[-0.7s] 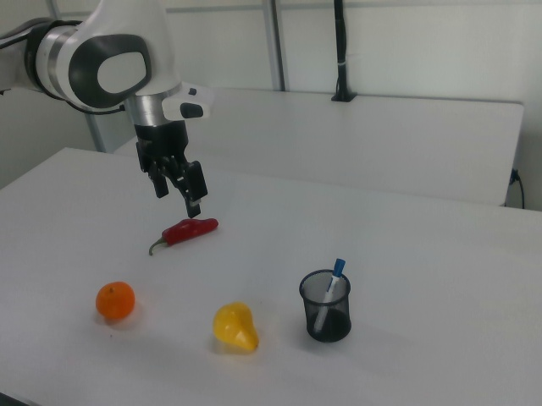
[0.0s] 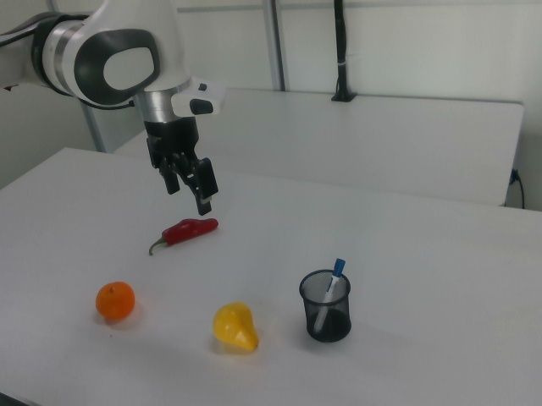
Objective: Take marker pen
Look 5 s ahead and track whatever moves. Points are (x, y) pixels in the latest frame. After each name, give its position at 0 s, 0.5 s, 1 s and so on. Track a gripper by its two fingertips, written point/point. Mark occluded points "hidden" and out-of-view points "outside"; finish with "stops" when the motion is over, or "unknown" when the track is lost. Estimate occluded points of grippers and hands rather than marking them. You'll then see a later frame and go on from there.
blue and white marker pen: (329, 295) (329, 295) (329, 295) (329, 295) (329, 295) (331, 289) (337, 273) (342, 256) (313, 246) (272, 237) (232, 230)
gripper: (204, 211)/(175, 193) (269, 209)/(235, 190) (312, 239)/(278, 222) (351, 262)/(324, 247) (350, 268)/(333, 257) (353, 270)/(337, 260) (347, 269)/(341, 264) (355, 238)/(348, 234) (358, 197)/(352, 192) (304, 194)/(297, 189) (254, 203)/(249, 199)

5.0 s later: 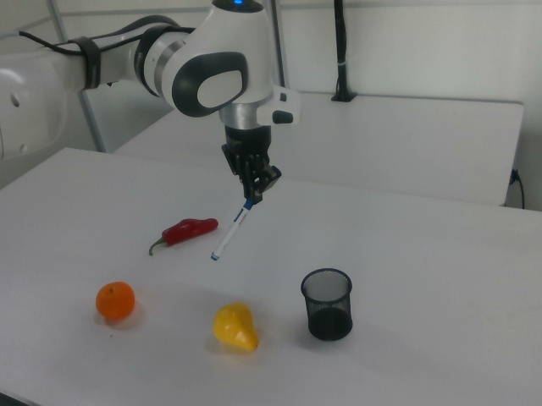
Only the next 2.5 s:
blue and white marker pen: (233, 228) (221, 255) (210, 280) (214, 289) (210, 290) (205, 288)
gripper: (257, 202)/(251, 197) (234, 226)/(228, 223) (224, 251)/(218, 248) (228, 254)/(215, 249) (239, 234)/(212, 224) (233, 214)/(204, 200)

